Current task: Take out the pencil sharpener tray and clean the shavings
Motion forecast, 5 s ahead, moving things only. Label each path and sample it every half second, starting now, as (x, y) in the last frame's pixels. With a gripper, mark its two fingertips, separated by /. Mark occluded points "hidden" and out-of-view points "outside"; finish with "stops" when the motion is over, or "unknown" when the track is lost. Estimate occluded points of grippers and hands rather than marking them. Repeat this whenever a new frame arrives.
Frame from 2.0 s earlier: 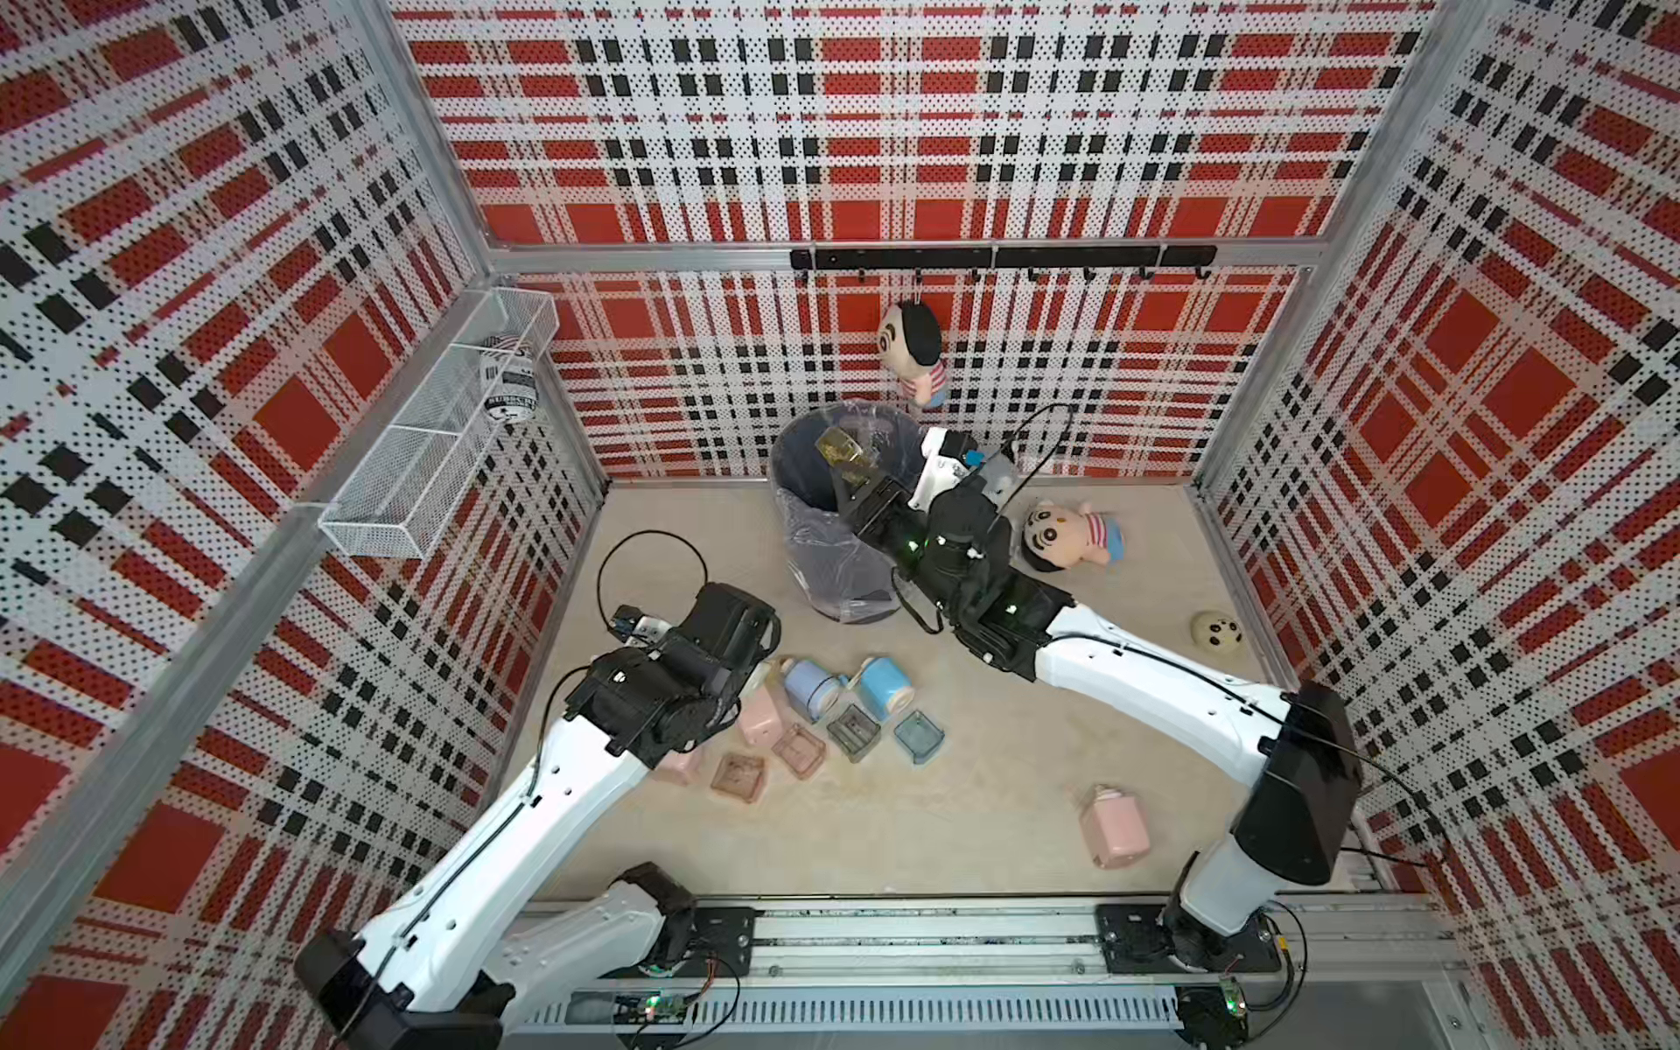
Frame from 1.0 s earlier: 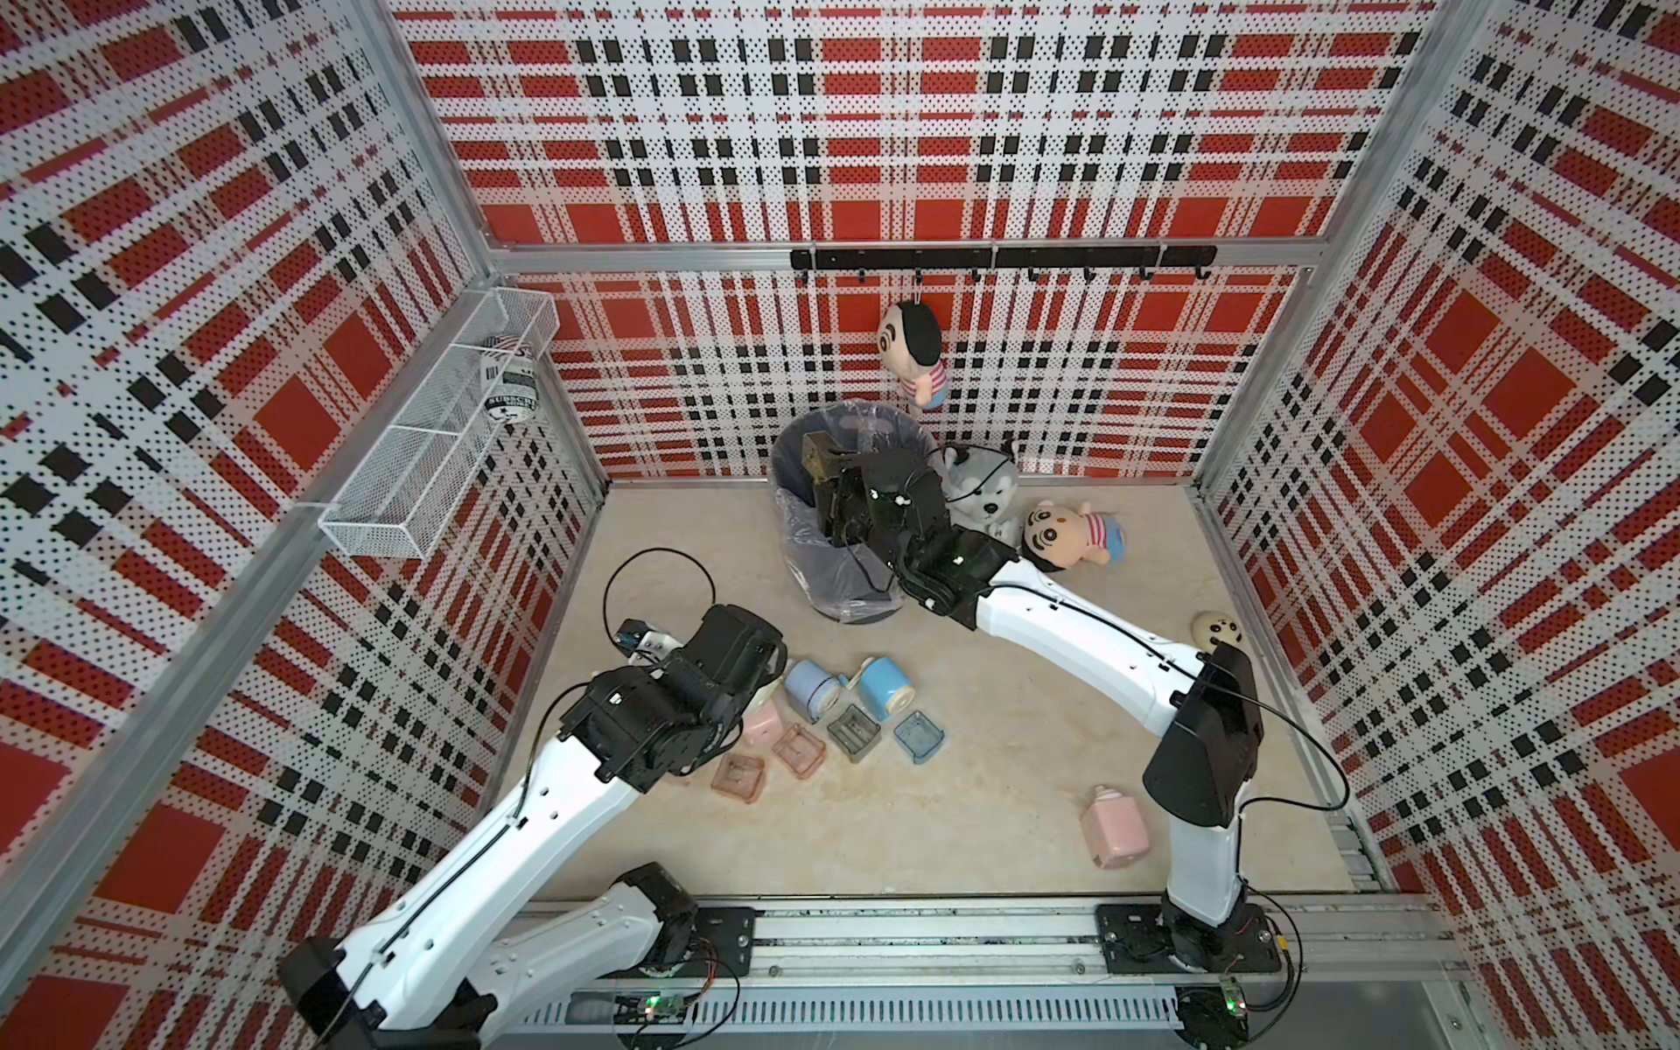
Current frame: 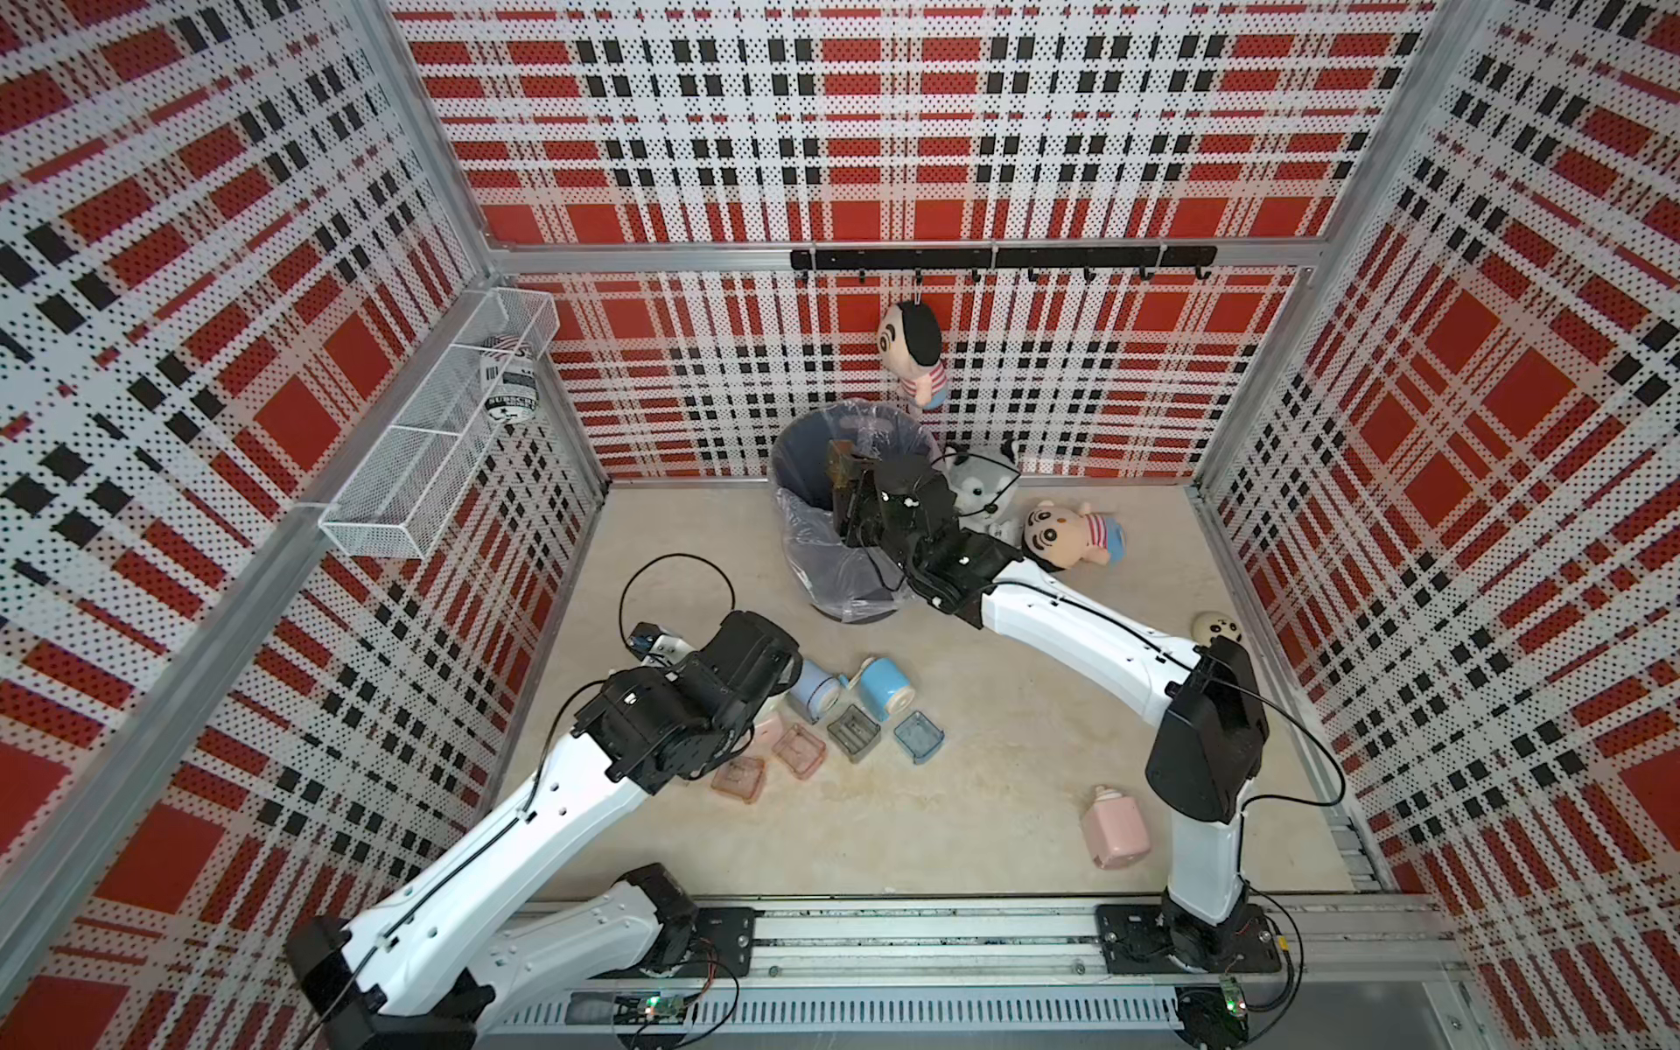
clear yellow tray: (843, 462) (840, 442) (838, 423) (842, 450) (842, 430) (851, 458) (852, 453) (889, 464) (996, 526) (1030, 618) (1036, 684)
robot's left gripper: (735, 695)/(757, 662) (728, 698)/(749, 664) (728, 698)/(750, 664) (735, 696)/(757, 662) (736, 695)/(757, 661) (738, 693)/(759, 660) (739, 693)/(761, 660) (756, 684)/(779, 651) (845, 664)/(872, 636) (949, 654)/(978, 634) (953, 649)/(980, 632)
robot's right gripper: (846, 452)/(838, 485) (845, 450)/(836, 483) (840, 417)/(830, 451) (844, 456)/(837, 489) (845, 429)/(837, 463) (851, 440)/(844, 473) (854, 454)/(848, 486) (873, 449)/(878, 479) (988, 542)/(1012, 555) (1043, 663)/(1073, 669) (1024, 702)/(1054, 704)

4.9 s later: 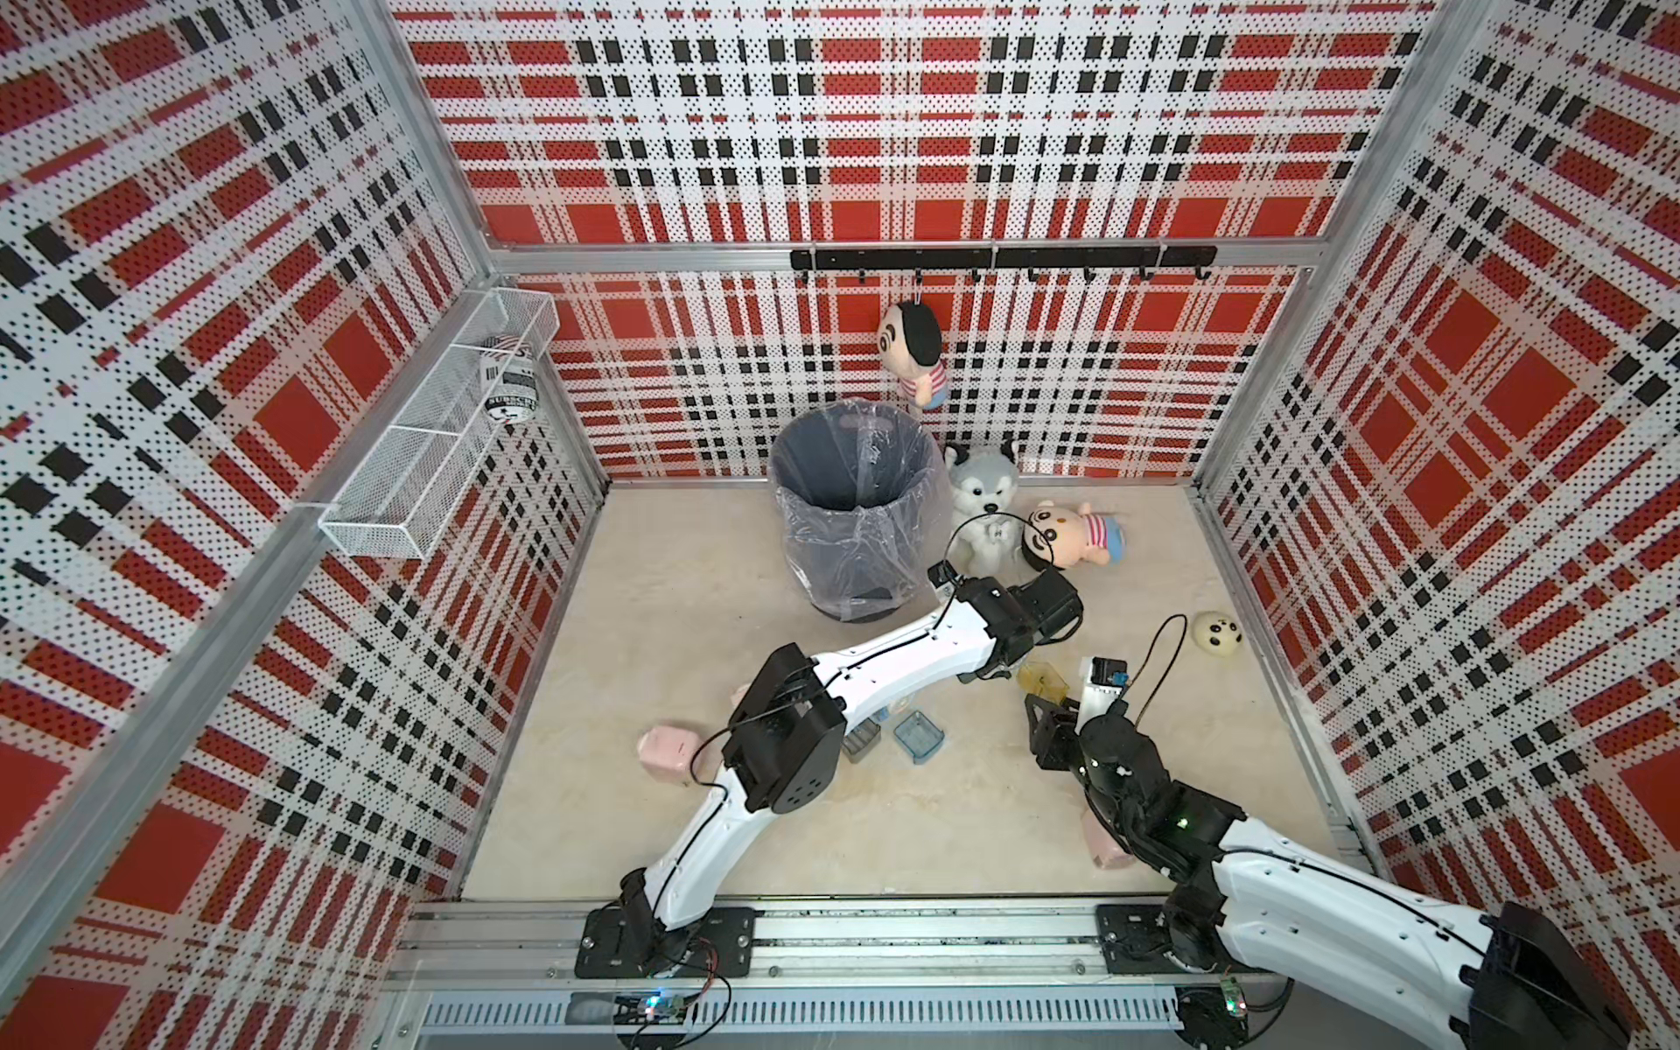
clear yellow tray: (1045, 682) (1000, 690) (971, 693) stops
robot's left gripper: (958, 650)/(985, 633) (929, 653)/(955, 636) (917, 664)/(945, 644) (915, 675)/(956, 646) (920, 666)/(973, 626) (901, 668)/(962, 626) (855, 664)/(913, 619) (844, 662)/(901, 616) (843, 660)/(899, 615) (807, 651)/(861, 601) (754, 663)/(802, 606)
robot's right gripper: (1031, 698)/(1061, 701) (991, 707)/(1020, 704) (966, 713)/(993, 702) (953, 720)/(985, 707) (948, 705)/(1004, 686) (1023, 703)/(1092, 718) (1093, 758)/(1169, 791) (1068, 793)/(1140, 819) (1068, 814)/(1117, 829) (1037, 810)/(1080, 808) (926, 825)/(955, 793)

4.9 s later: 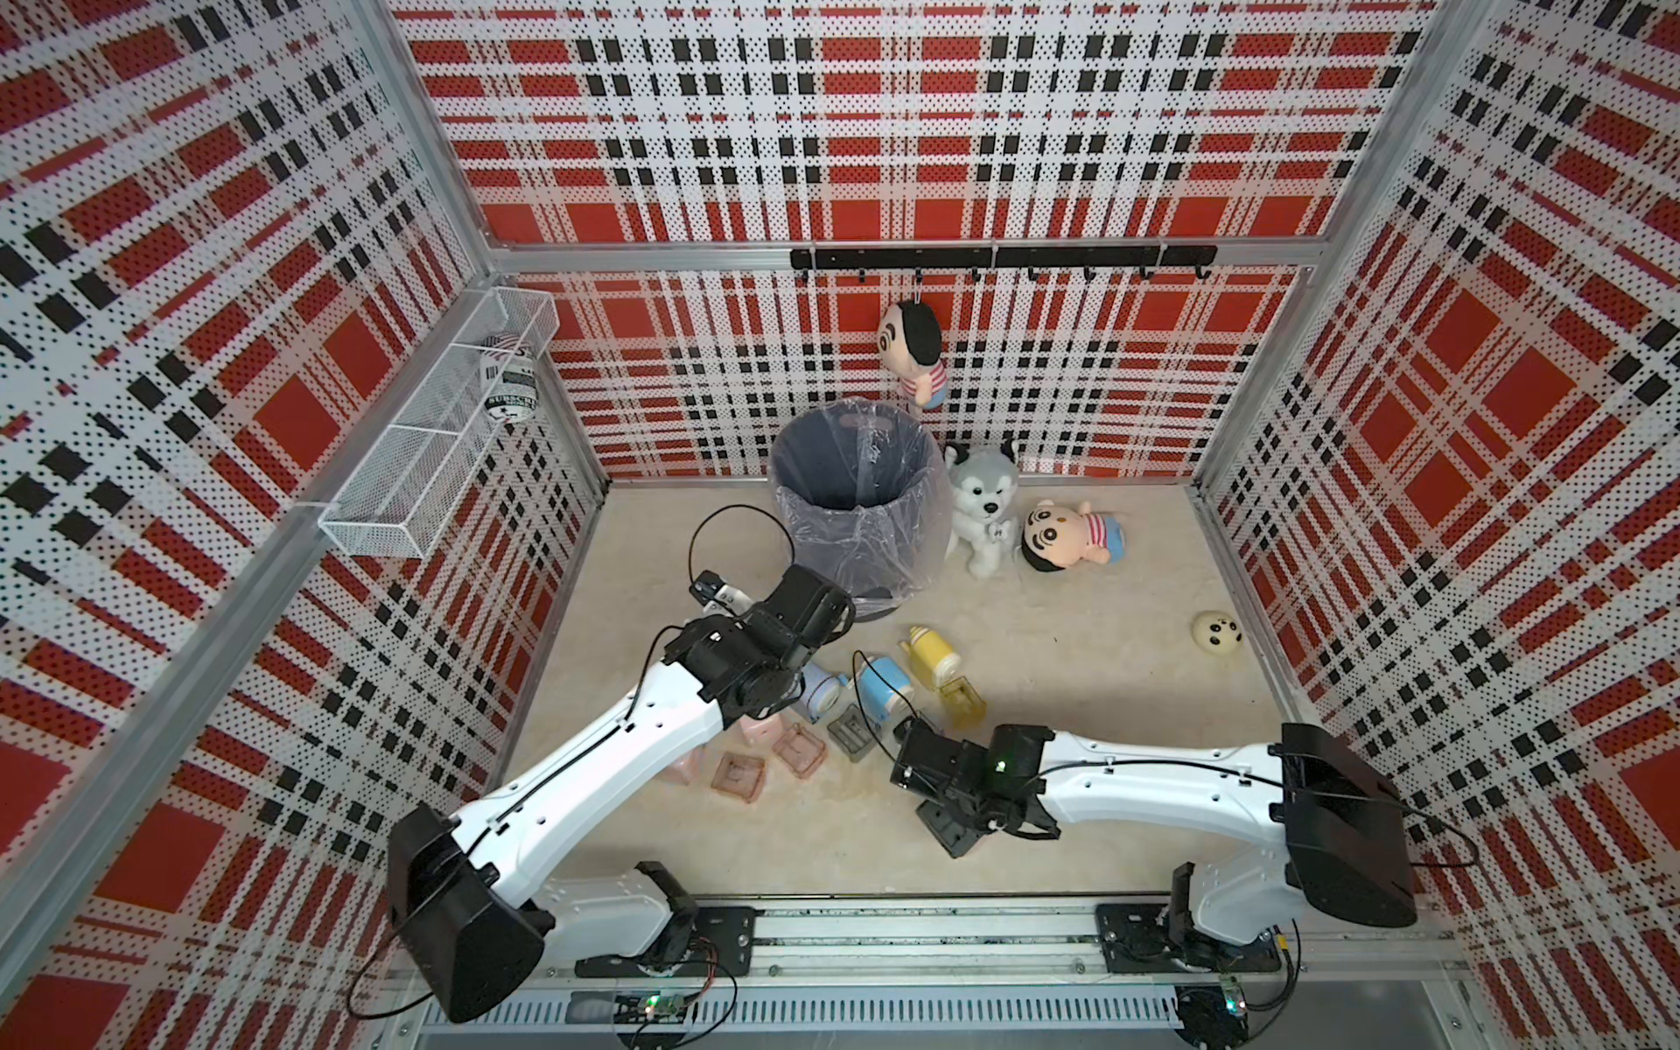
pink pencil sharpener: hidden hidden hidden (885, 801) (885, 802) (885, 804) (883, 802) (872, 790) (854, 782) (835, 773) (822, 766)
robot's left gripper: (761, 663)/(810, 607) (737, 673)/(782, 613) (764, 692)/(809, 633) (821, 774)/(871, 717) (839, 817)/(887, 758) (855, 824)/(896, 774) (867, 815)/(893, 783) (845, 798)/(872, 762) (813, 780)/(840, 743) (803, 779)/(830, 742) (799, 779)/(826, 742)
robot's right gripper: (939, 822)/(970, 792) (859, 819)/(883, 778) (861, 826)/(900, 762) (932, 767)/(987, 725) (953, 766)/(1007, 729) (965, 762)/(1019, 726) (966, 761)/(1021, 727) (947, 795)/(994, 753) (900, 846)/(936, 778) (848, 819)/(879, 763) (827, 806)/(852, 763)

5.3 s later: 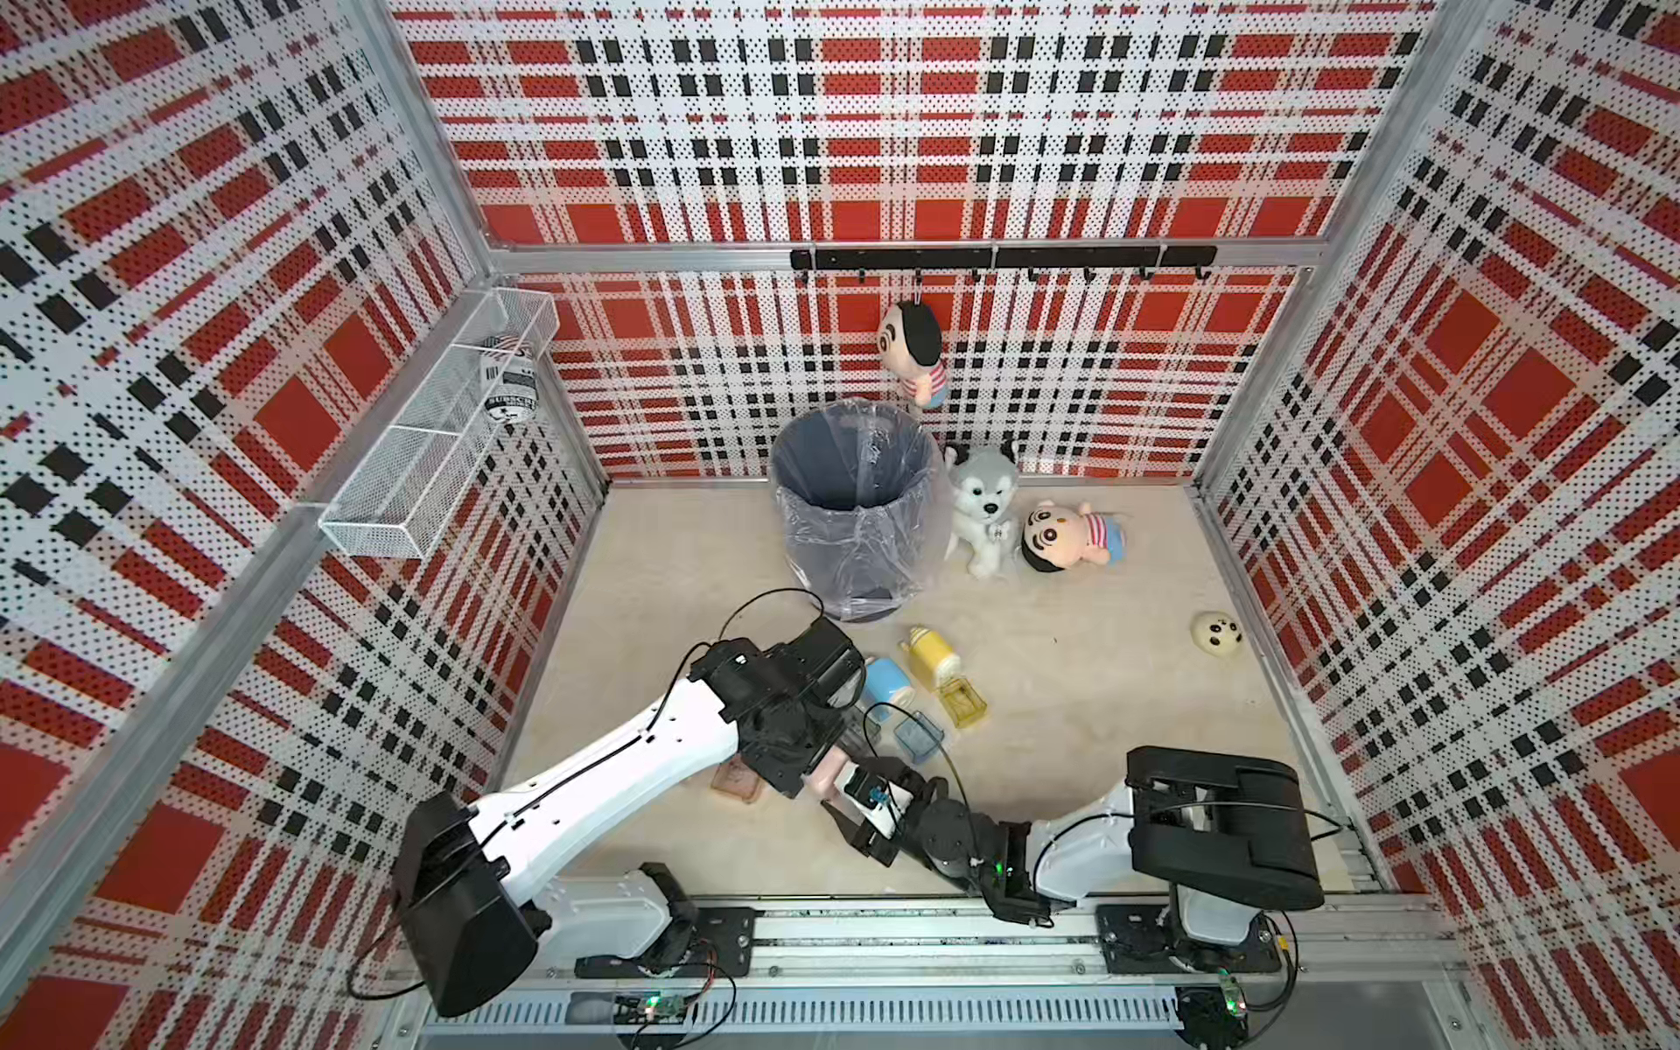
clear pink tray: hidden hidden hidden hidden hidden hidden hidden (832, 764) (830, 766) (837, 772) (871, 782)
robot's left gripper: (799, 778)/(826, 741) (800, 776)/(826, 739) (799, 777)/(825, 739) (801, 779)/(827, 742) (803, 777)/(830, 740) (806, 773)/(835, 737) (799, 763)/(828, 728) (796, 759)/(824, 724) (794, 759)/(822, 723) (793, 759)/(821, 723) (773, 750)/(801, 714)
robot's right gripper: (825, 802)/(852, 758) (824, 795)/(849, 757) (825, 801)/(849, 762) (828, 806)/(853, 768) (829, 808)/(854, 769) (834, 808)/(859, 767) (837, 801)/(865, 760) (825, 810)/(862, 756) (820, 792)/(848, 754) (825, 794)/(851, 758) (869, 820)/(893, 781)

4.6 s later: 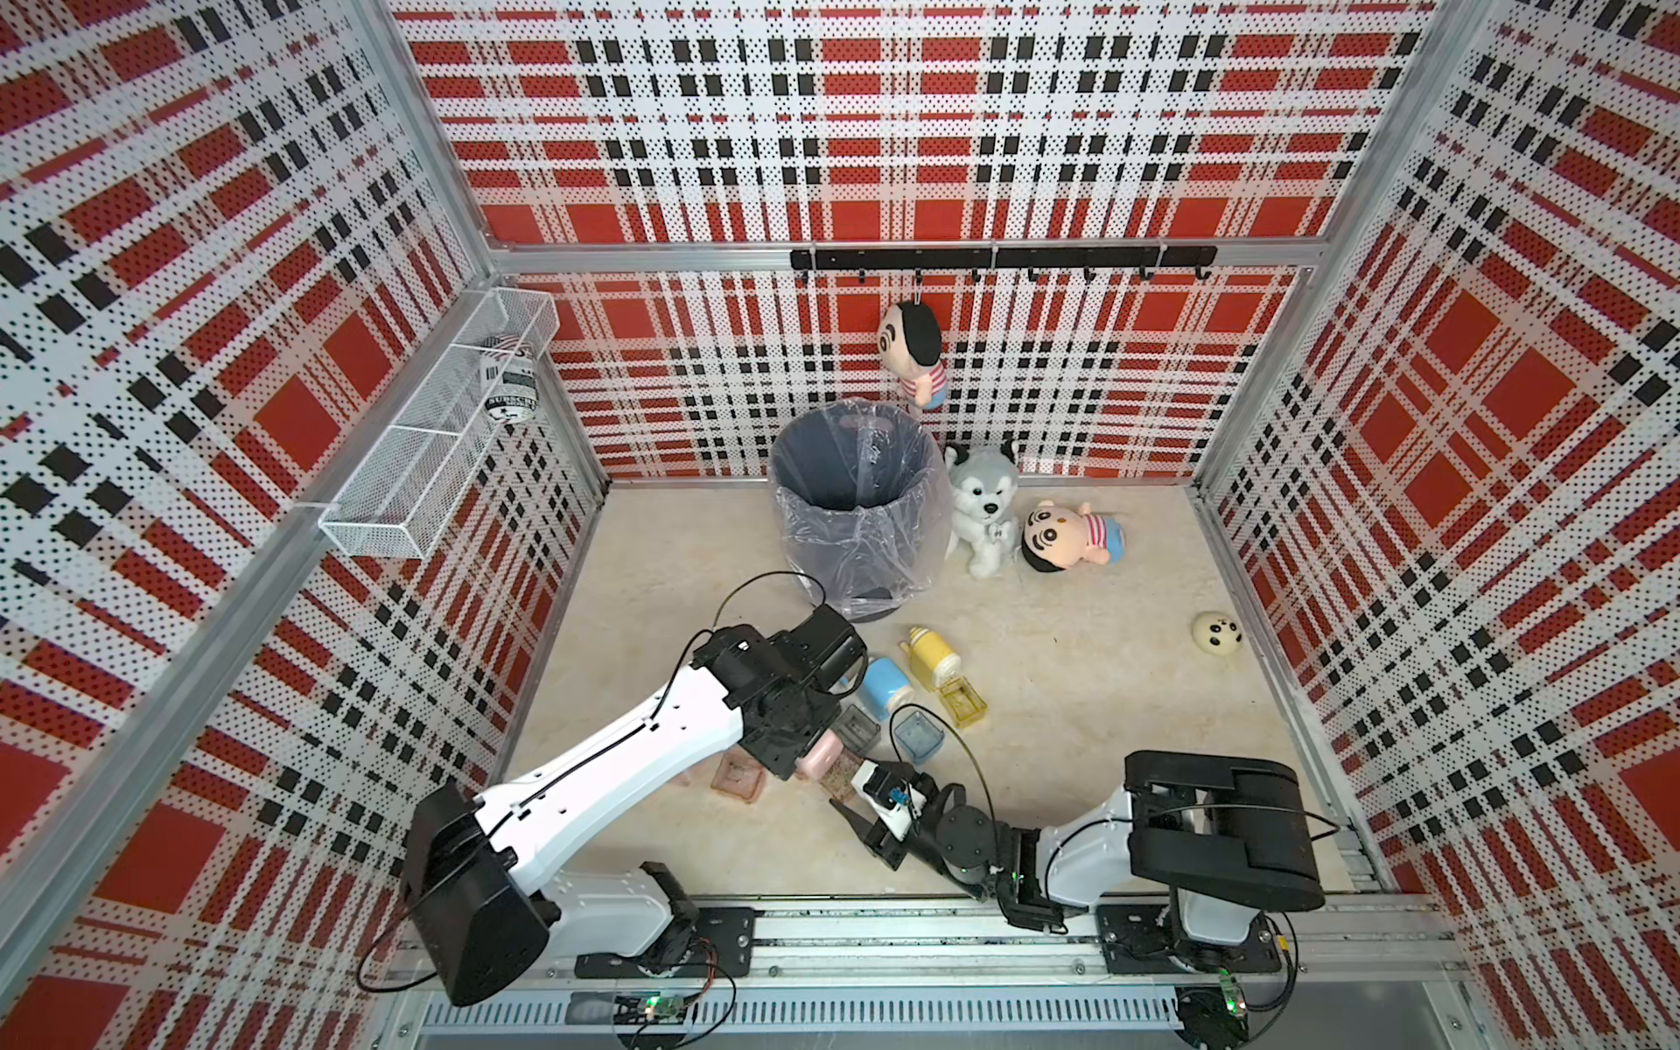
pink pencil sharpener: (814, 751) (798, 748) (819, 792) (828, 809) stops
clear pink tray: (840, 774) (882, 785) (915, 735) (936, 649) (891, 559) (864, 493) (851, 439) (843, 451) stops
robot's left gripper: (788, 756)/(816, 720) (774, 753)/(802, 717) (802, 810)/(831, 774) (805, 823)/(833, 788) (806, 823)/(834, 787) (809, 821)/(852, 763) (800, 804)/(844, 738) (756, 786)/(796, 716) (732, 787)/(771, 716) stops
robot's right gripper: (834, 801)/(859, 764) (879, 817)/(903, 779) (906, 765)/(937, 737) (919, 666)/(954, 646) (871, 574)/(908, 558) (847, 500)/(879, 497) (839, 426)/(857, 451) (831, 439)/(832, 478) (844, 440)/(837, 480) (854, 453)/(845, 491) (848, 422)/(837, 463)

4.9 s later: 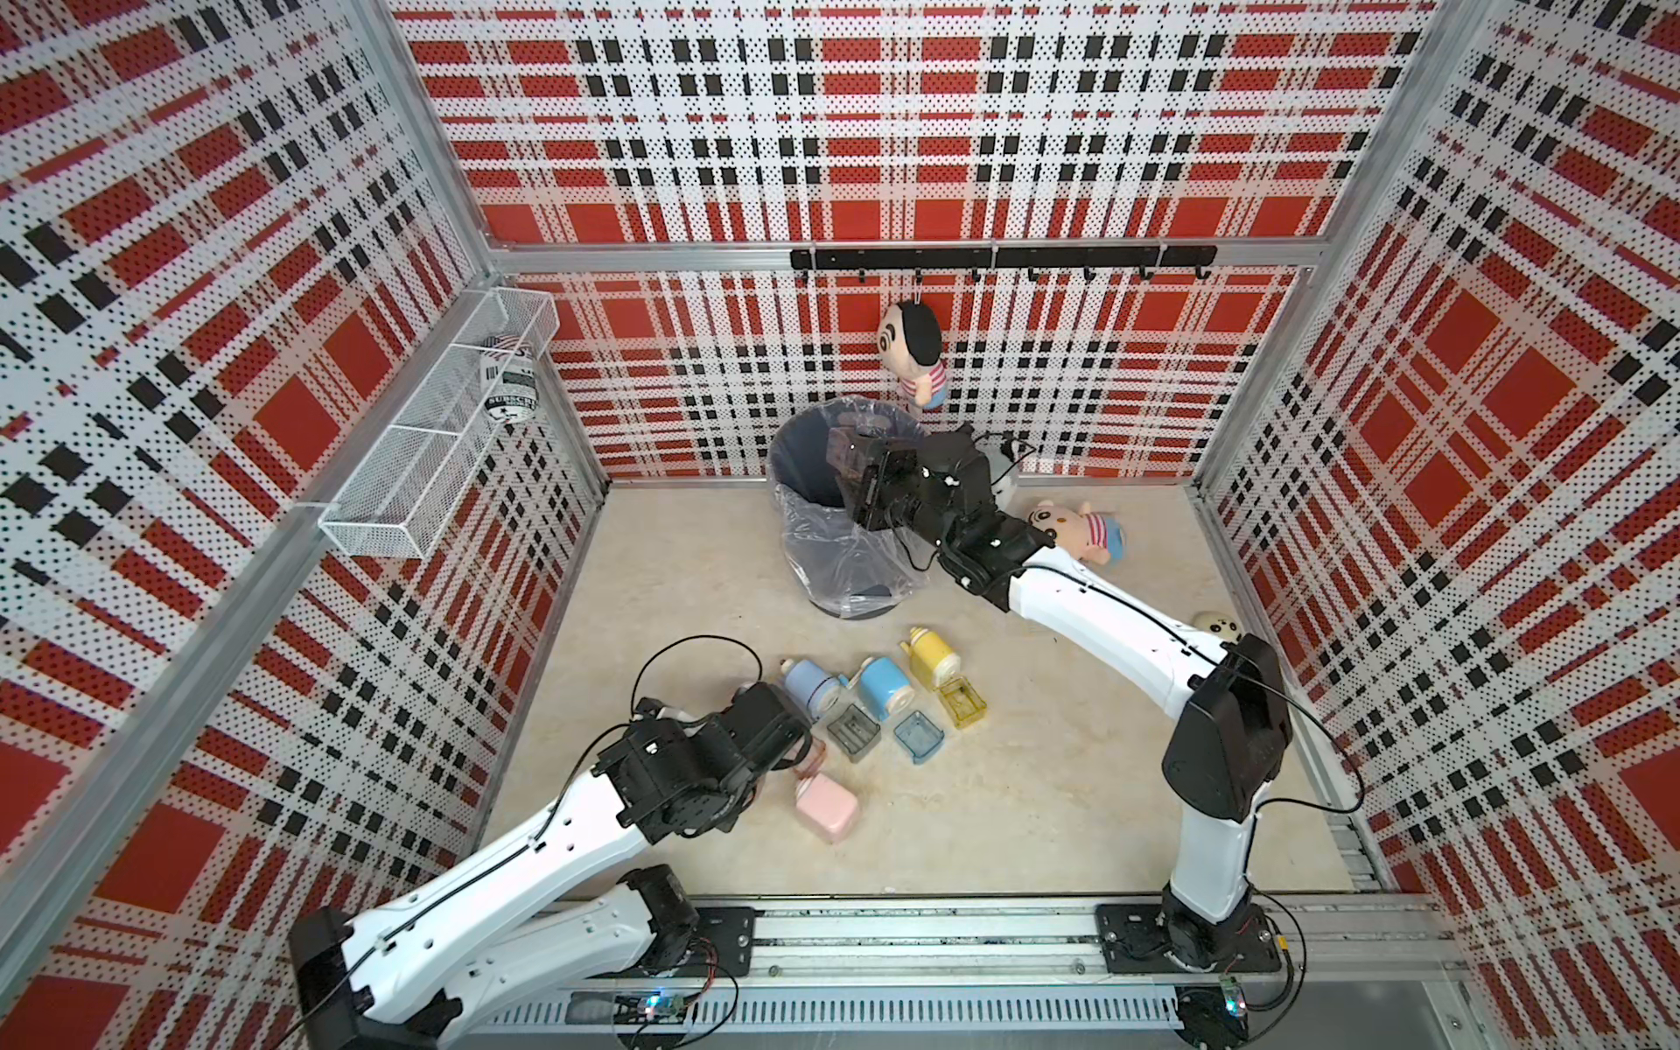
clear pink tray: (848, 451) (852, 470) (839, 450) (840, 474) (841, 471) (842, 464) (843, 461) (843, 469) (840, 452) (840, 466) (886, 456)
robot's right gripper: (849, 434)/(839, 474) (851, 453)/(842, 491) (842, 424)/(830, 463) (847, 458)/(836, 495) (844, 441)/(831, 479) (844, 455)/(833, 492) (844, 444)/(833, 482) (845, 455)/(833, 492) (844, 435)/(830, 473) (844, 456)/(832, 493) (876, 438)/(876, 474)

